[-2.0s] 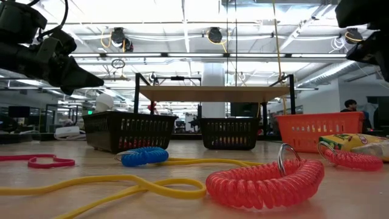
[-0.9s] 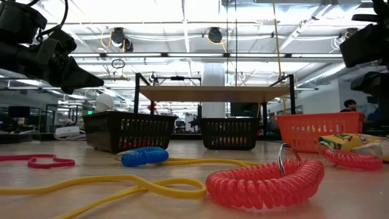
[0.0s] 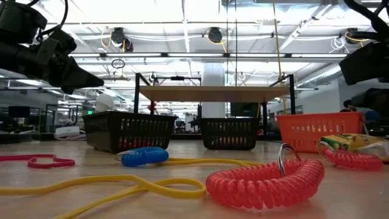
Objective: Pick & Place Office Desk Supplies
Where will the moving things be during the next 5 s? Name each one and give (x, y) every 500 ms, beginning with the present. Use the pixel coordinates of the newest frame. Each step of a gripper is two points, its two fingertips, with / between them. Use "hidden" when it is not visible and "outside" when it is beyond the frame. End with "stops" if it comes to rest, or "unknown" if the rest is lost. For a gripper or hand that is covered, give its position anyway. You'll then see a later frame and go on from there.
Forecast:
yellow crayon box: (380, 150) (385, 87) hidden hidden hidden (321, 9) (317, 23) (317, 21) (308, 10) (298, 39) (314, 82)
robot's right gripper: outside outside outside outside outside (324, 11)/(319, 16) (315, 40)/(311, 44) (315, 40)/(311, 44) (309, 14)/(307, 18) (303, 52)/(302, 55) (321, 93)/(320, 94)

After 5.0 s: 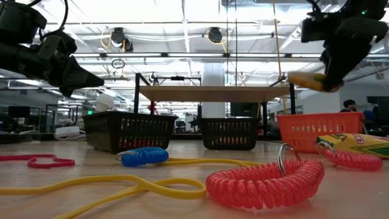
yellow crayon box: (314, 82) (316, 105) (318, 113) (319, 121) (320, 127) stops
robot's left gripper: (103, 84)/(103, 84) (103, 84)/(103, 84) (103, 84)/(103, 84) (103, 85)/(103, 84) (103, 85)/(103, 84) (103, 84)/(103, 84) (103, 84)/(103, 84) (103, 84)/(103, 84) (103, 84)/(103, 84) (101, 82)/(101, 81) (104, 31)/(104, 31)
robot's right gripper: (321, 93)/(320, 94) (327, 117)/(327, 117) (334, 131)/(335, 130) (336, 133)/(336, 131) (340, 122)/(339, 122) (287, 35)/(285, 41) outside/(299, 0) (309, 20)/(309, 20) (306, 34)/(306, 34) (305, 40)/(305, 40) (305, 40)/(305, 40)

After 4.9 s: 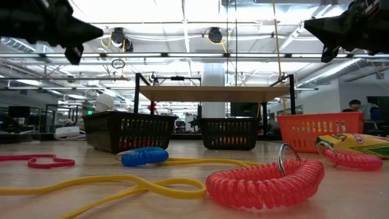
pink elastic band: (34, 161) (34, 161) (34, 161) (34, 161) (34, 161) (34, 161) (38, 111) (70, 47) (81, 25) (77, 32) (84, 47)
robot's left gripper: (103, 34)/(103, 34) (100, 56)/(100, 56) (57, 102)/(54, 101) (8, 128)/outside outside outside (36, 78)/(36, 78) outside outside (75, 0)/(75, 0) (77, 19)/(77, 19)

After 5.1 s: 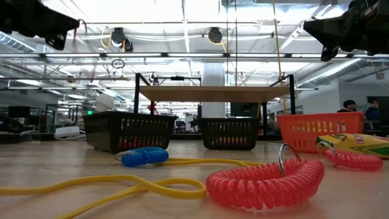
pink elastic band: (85, 51) (78, 68) (91, 66) (116, 52) (123, 74) (126, 111) (130, 127) (130, 133) stops
robot's left gripper: (78, 23)/(78, 23) (77, 49)/(77, 49) (79, 24)/(79, 24) (105, 11)/(105, 11) (126, 56)/(126, 56) (127, 95)/(127, 95) (122, 126)/(122, 126) (120, 129)/(120, 129) (122, 121)/(117, 118) (126, 33)/(124, 28) (102, 8)/(101, 8)

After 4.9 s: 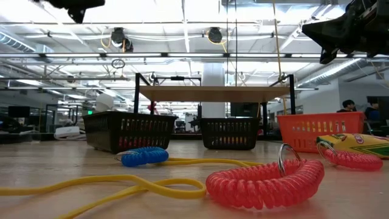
red coil keychain: (351, 159) (351, 159) (351, 159) (351, 159) (351, 159) (351, 159) (351, 159) (354, 160) (358, 160) (362, 161) (345, 122)
robot's left gripper: (105, 3)/(105, 3) (94, 25)/(94, 25) (92, 53)/(92, 53) (93, 61)/(93, 61) stops
robot's right gripper: (303, 45)/(303, 45) (303, 45)/(303, 45) (301, 47)/(301, 47) (301, 48)/(301, 48) (301, 44)/(301, 44) (281, 42)/(281, 43) (289, 47)/(277, 57) (310, 85)/(286, 95) (340, 165)/(303, 159) (346, 185)/(324, 180) (319, 131)/(316, 131)

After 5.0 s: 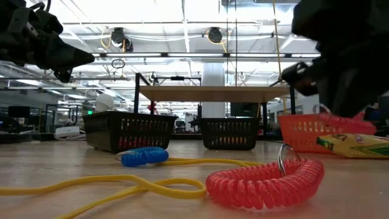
red coil keychain: (345, 122) hidden (311, 1) (312, 14) (309, 15) (282, 25) (251, 59) (238, 89) (233, 107) (230, 120) (227, 128)
robot's right gripper: (319, 131)/(316, 131) outside outside (308, 20)/(307, 21) (306, 35)/(305, 36) (281, 30)/(280, 30) (248, 70)/(248, 70) (231, 91)/(231, 91) (228, 116)/(229, 116) (225, 113)/(225, 113) (224, 125)/(225, 125)

